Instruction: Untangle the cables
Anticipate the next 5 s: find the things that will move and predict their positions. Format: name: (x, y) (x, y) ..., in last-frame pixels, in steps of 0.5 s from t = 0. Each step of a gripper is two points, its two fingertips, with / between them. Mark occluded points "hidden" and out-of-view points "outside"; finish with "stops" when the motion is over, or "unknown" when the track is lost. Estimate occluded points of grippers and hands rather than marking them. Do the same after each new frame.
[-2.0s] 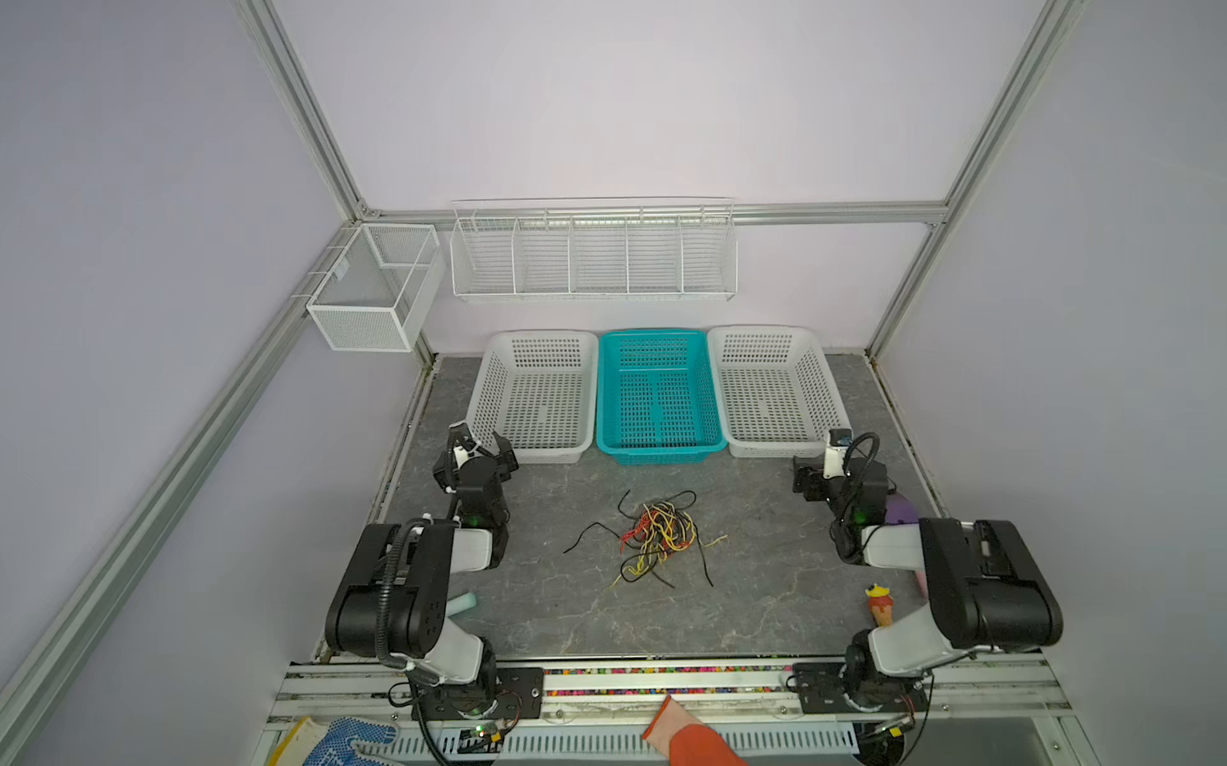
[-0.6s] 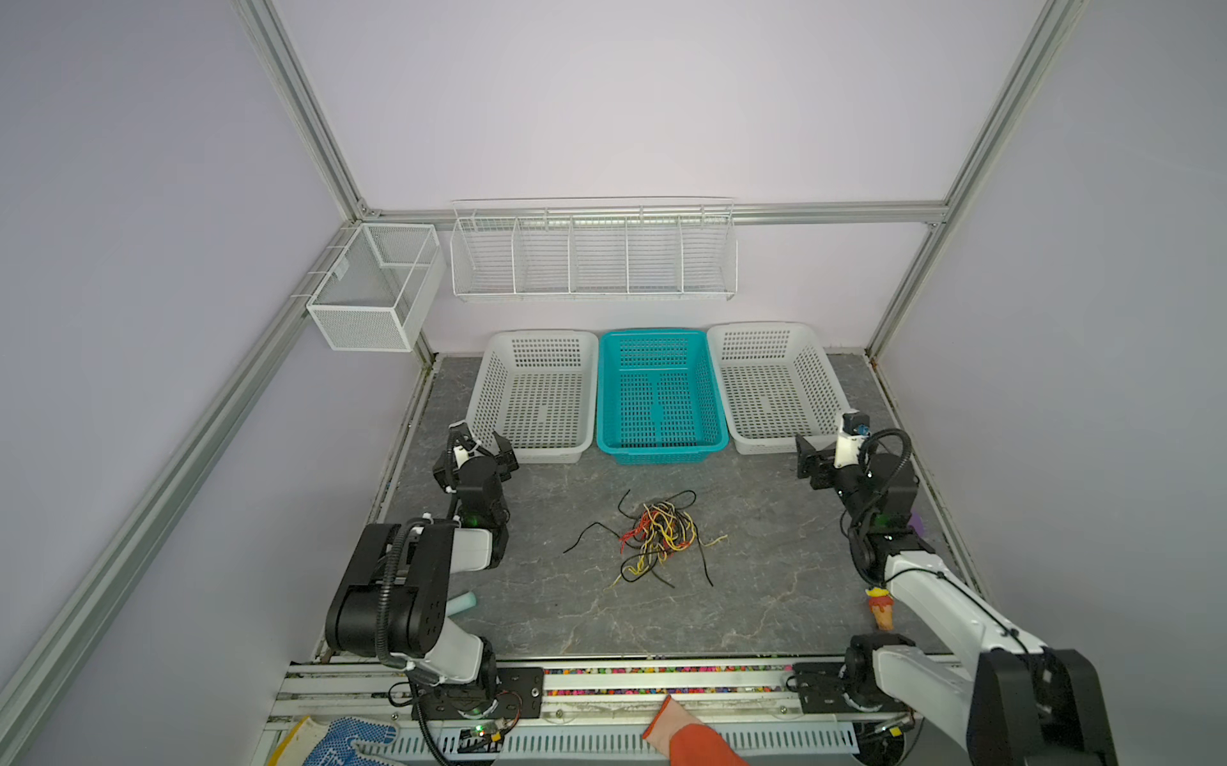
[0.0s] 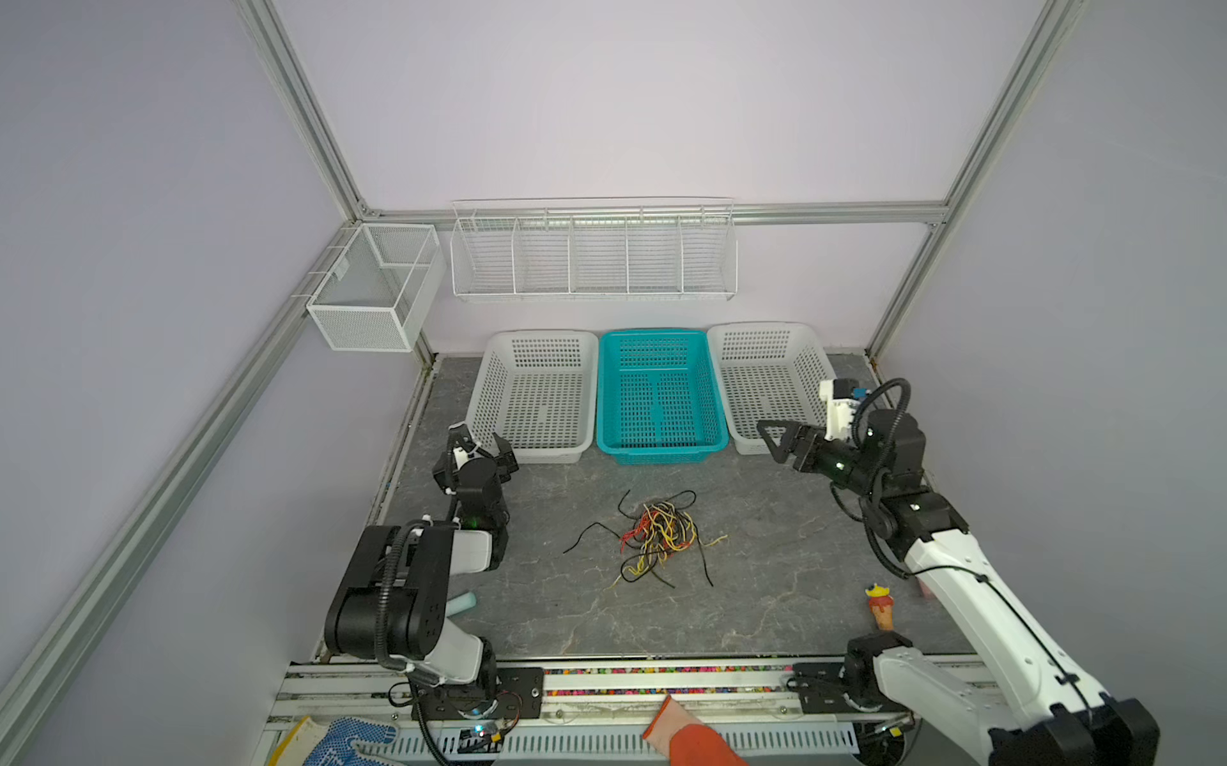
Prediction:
left gripper: (456, 437)/(498, 435) (452, 434)/(496, 430) (488, 447)/(518, 439) (547, 472)/(564, 477) (601, 504)/(609, 526) (631, 524)/(636, 542) (638, 531)/(640, 545) (632, 534)/(634, 544) (626, 535)/(628, 542) stops
right gripper: (759, 421)/(776, 458) (712, 475)/(737, 501) (691, 501)/(715, 526) (678, 512)/(694, 535) (673, 516)/(683, 538) (671, 524)/(680, 543) (678, 528)/(687, 544) (688, 519)/(702, 539) (682, 527)/(697, 543) (666, 540)/(678, 552) (663, 530)/(670, 543)

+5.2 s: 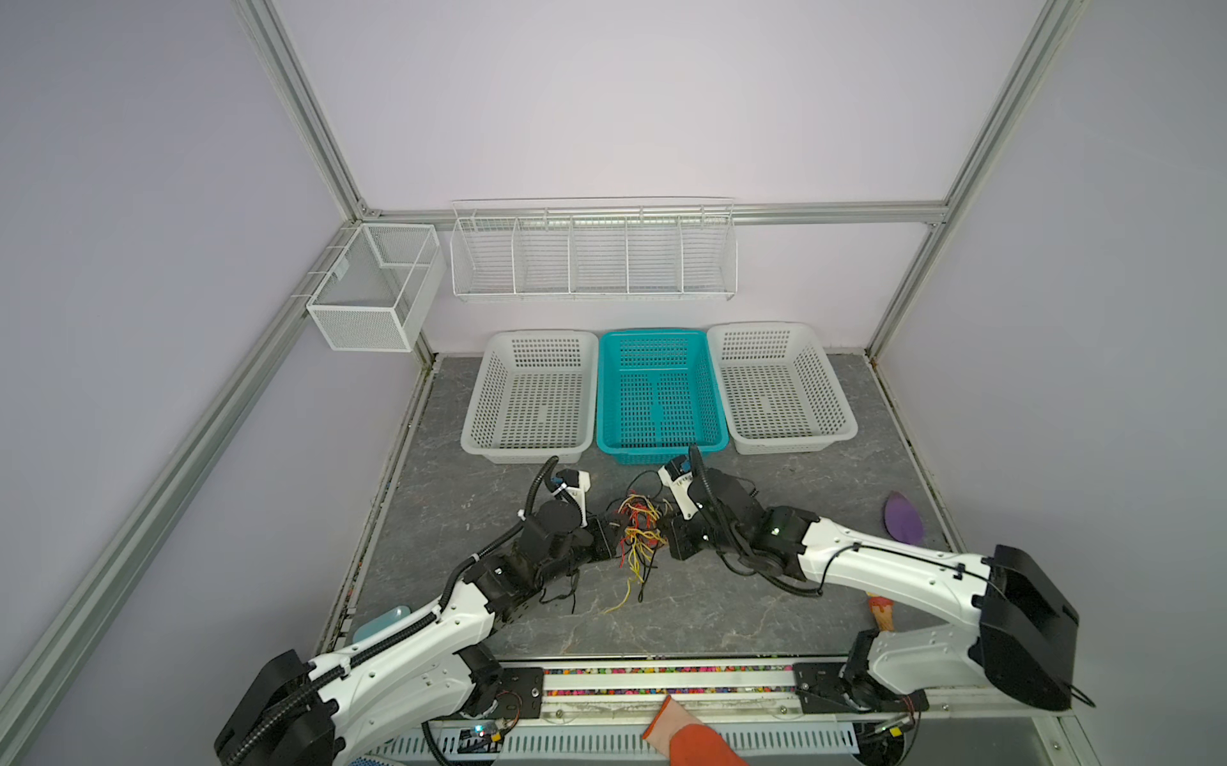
black cable: (640, 523) (644, 527) (650, 525) (663, 525) (677, 525) (664, 530) (654, 536) (651, 540) stops
right gripper: (661, 527)/(667, 540) (684, 521)/(688, 529) (717, 504)/(719, 511) (769, 484)/(771, 492) (820, 465)/(822, 473) (729, 497)/(734, 511) (662, 516)/(670, 533) (655, 508)/(665, 527) (663, 507)/(677, 526) (669, 511)/(684, 529) (656, 507)/(663, 522)

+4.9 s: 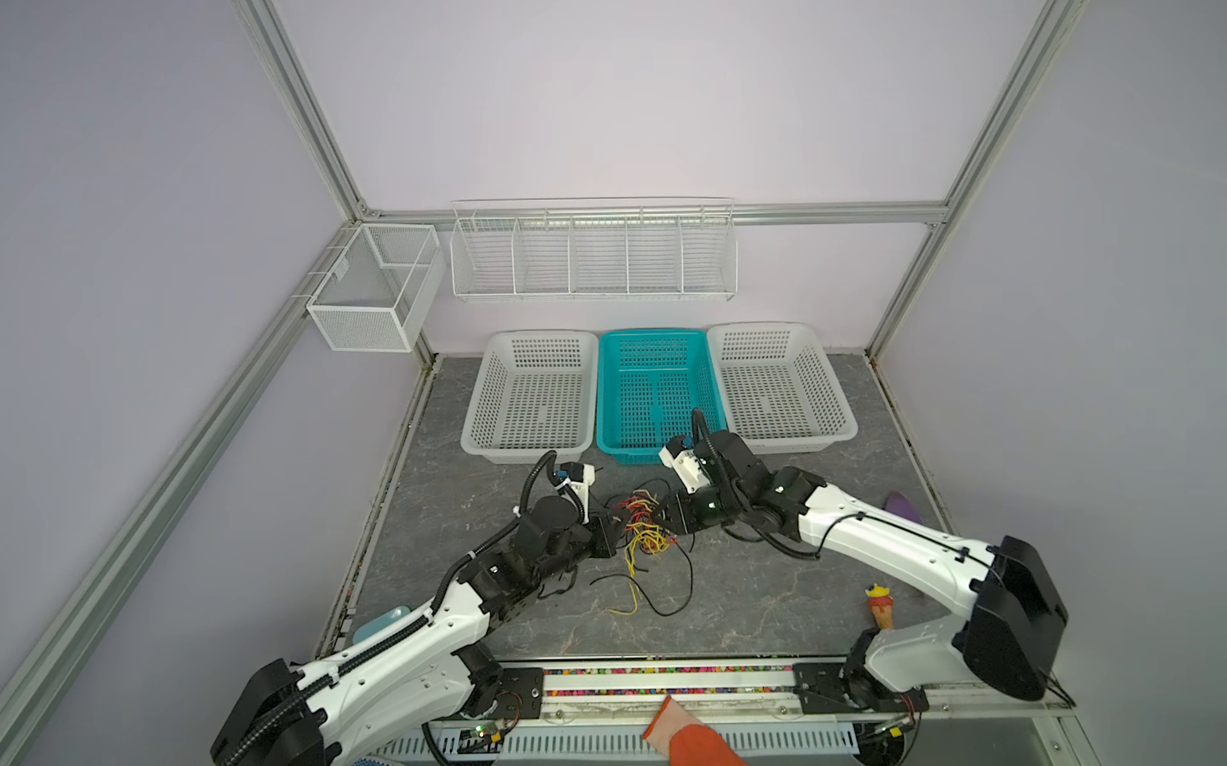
black cable: (646, 548) (661, 532) (667, 508) (668, 520) (671, 524) (669, 524) (646, 530) (609, 537) (618, 541) (628, 539) (652, 523)
yellow cable: (642, 546) (658, 534) (665, 506) (666, 516) (674, 511) (685, 519) (665, 534) (640, 521) (639, 514) (642, 519) (642, 529)
red cable: (640, 515) (654, 511) (661, 498) (662, 500) (664, 504) (663, 515) (649, 522) (623, 520) stops
left gripper: (619, 529)/(621, 536) (627, 521)/(631, 542) (640, 524)/(644, 545) (646, 520)/(650, 540) (637, 529)/(639, 536) (630, 537)/(631, 545) (622, 541)/(624, 549) (609, 545)/(611, 552) stops
right gripper: (654, 507)/(661, 525) (667, 504)/(671, 513) (683, 498)/(685, 506) (682, 505)/(684, 513) (707, 500)/(709, 508) (744, 488)/(750, 499) (737, 494)/(753, 515) (705, 502)/(727, 529) (680, 496)/(697, 518) (676, 484)/(683, 502) (725, 462)/(727, 469)

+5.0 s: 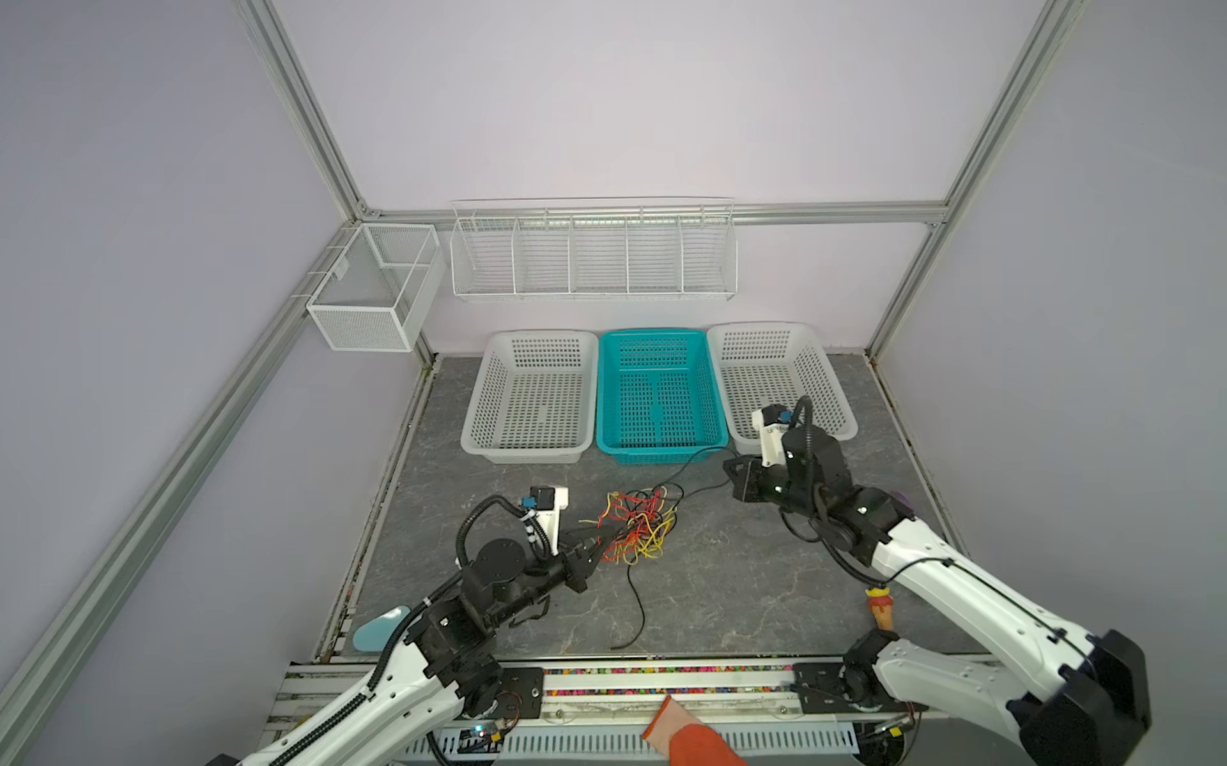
black cable: (652, 523) (695, 508) (723, 509) (694, 530) (673, 542) (676, 542) (677, 542) (676, 540) (675, 534) (671, 535) (665, 538)
yellow cable: (642, 529) (658, 530) (667, 540) (669, 540) (671, 546) (674, 548) (676, 550) (678, 546) (680, 538) (663, 530) (640, 523)
red cable: (631, 521) (648, 522) (663, 525) (650, 534) (652, 546) (657, 546) (660, 545) (662, 537) (668, 520) (650, 505) (625, 490)
left gripper: (606, 542)/(608, 550) (592, 551)/(593, 560) (596, 550)/(596, 563) (604, 538)/(604, 561) (623, 496)/(621, 523) (635, 520)/(640, 541) (668, 516)/(669, 537) (676, 511)/(674, 528) (664, 505)/(664, 516) (638, 488)/(639, 496) (608, 467)/(610, 475)
right gripper: (725, 462)/(727, 469) (793, 445)/(795, 452) (838, 437)/(840, 444) (782, 471)/(786, 479) (746, 479)/(750, 486) (750, 473)/(754, 481) (754, 474)/(757, 481) (755, 478)/(759, 485) (759, 485)/(762, 493) (764, 492)/(766, 507) (771, 500)/(769, 523)

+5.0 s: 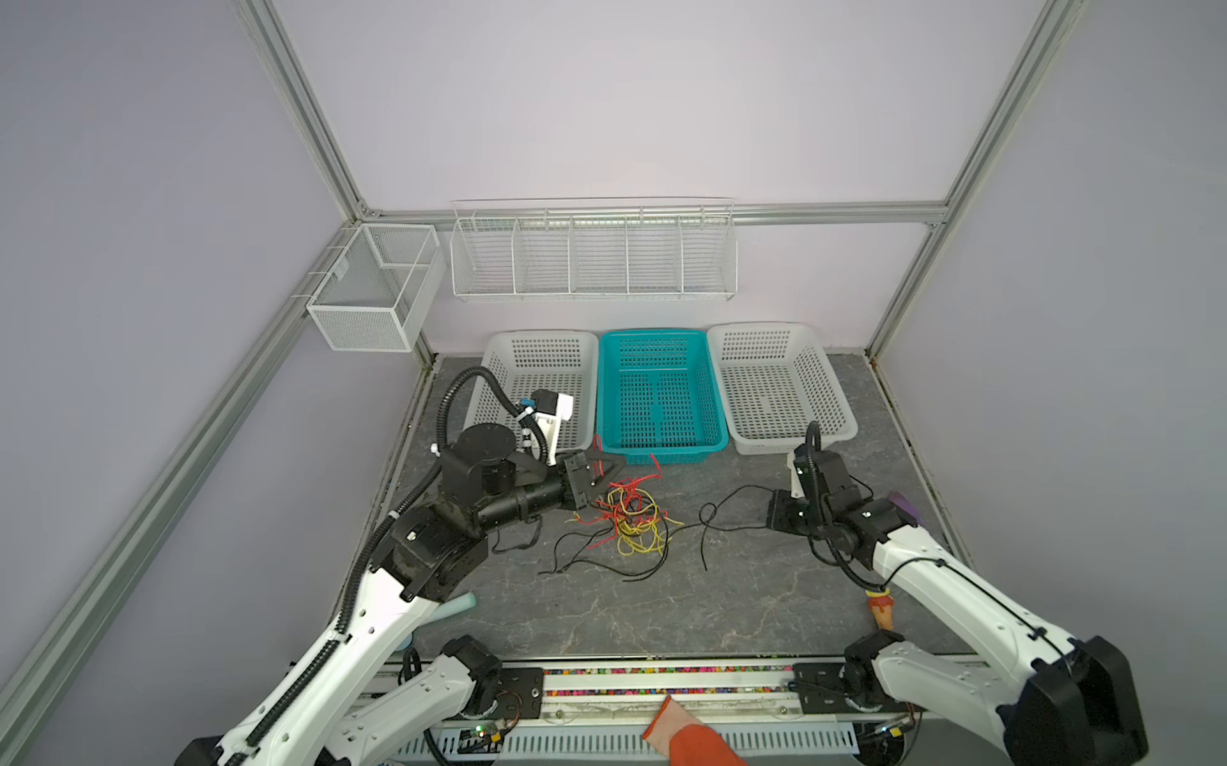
black cable: (665, 538) (655, 536) (635, 534) (648, 534) (646, 534) (652, 534) (663, 534) (682, 535) stops
yellow cable: (640, 523) (635, 515) (617, 515) (650, 517) (627, 515) (638, 517) (644, 518) (658, 519) stops
red cable: (625, 490) (619, 474) (627, 463) (652, 460) (644, 456) (650, 454) (649, 467) (651, 477) stops
left gripper: (608, 467)/(610, 475) (618, 442)/(620, 448) (644, 431)/(646, 437) (658, 427)/(660, 433) (663, 423)/(665, 429) (671, 429)/(671, 437) (652, 456)/(652, 476) (644, 489)/(644, 509) (655, 501)/(654, 519) (655, 507)/(655, 522) (657, 514)/(657, 524)
right gripper: (771, 500)/(769, 523) (746, 501)/(752, 528) (690, 500)/(719, 530) (648, 494)/(673, 523) (635, 490)/(654, 515) (631, 486)/(648, 509) (647, 490)/(659, 509) (667, 491)/(674, 508) (666, 482)/(671, 497) stops

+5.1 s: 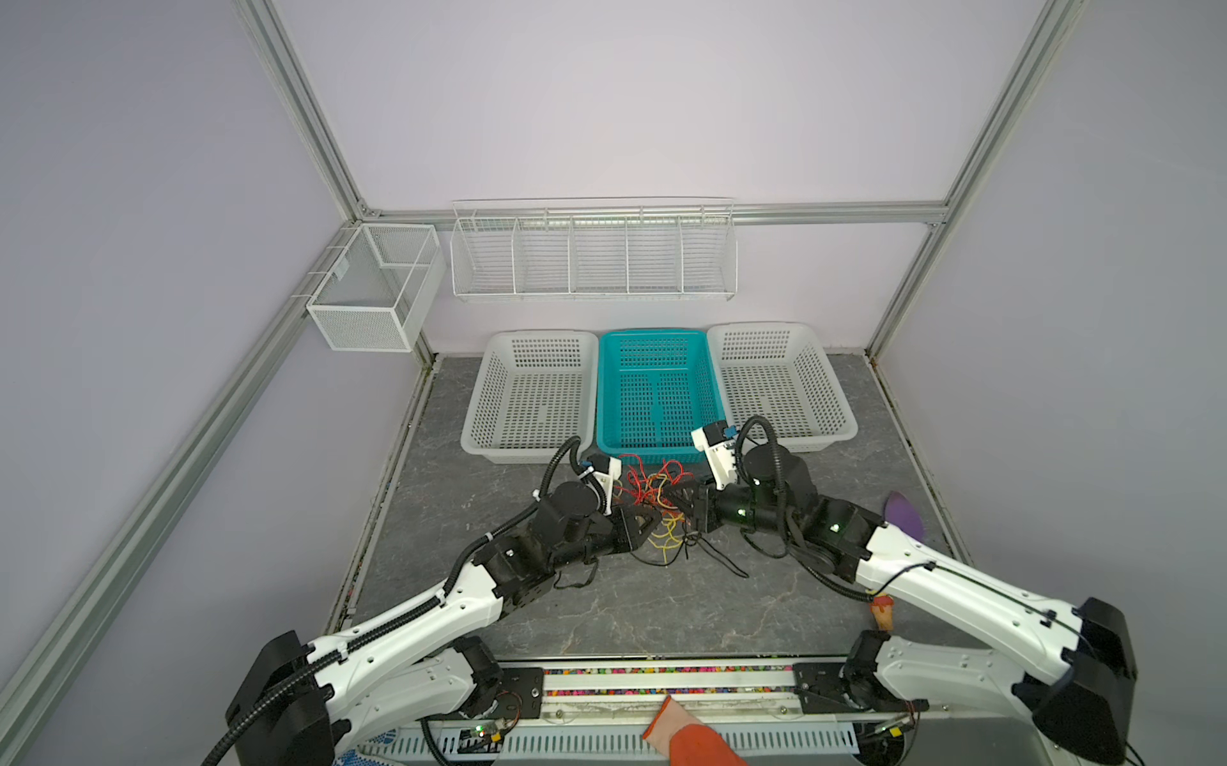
black cable: (686, 542) (717, 536) (705, 550) (698, 560) (698, 561) (692, 561) (685, 561) (671, 557) (639, 557) (621, 564) (623, 574)
yellow cable: (665, 519) (698, 500) (699, 514) (701, 518) (689, 519) (680, 525) (673, 532) (669, 513) (639, 514) (617, 524) (612, 538)
red cable: (656, 486) (684, 473) (680, 487) (683, 501) (674, 502) (664, 502) (655, 503) (658, 500) (656, 499) (663, 507) (675, 521)
left gripper: (658, 515)/(658, 525) (642, 540)/(644, 548) (637, 538)/(637, 550) (608, 516)/(630, 533) (637, 520)/(649, 533) (646, 525)/(652, 536) (646, 527)/(649, 537) (644, 523)/(646, 530) (603, 519)/(607, 527) (573, 516)/(577, 523) (564, 513)/(567, 521)
right gripper: (663, 490)/(667, 498) (713, 463)/(717, 471) (716, 469)/(719, 477) (717, 478)/(719, 486) (699, 482)/(702, 490) (686, 485)/(690, 493) (676, 488)/(680, 496) (698, 477)/(700, 484) (728, 490)/(731, 496) (749, 503)/(753, 509) (754, 511)/(757, 517)

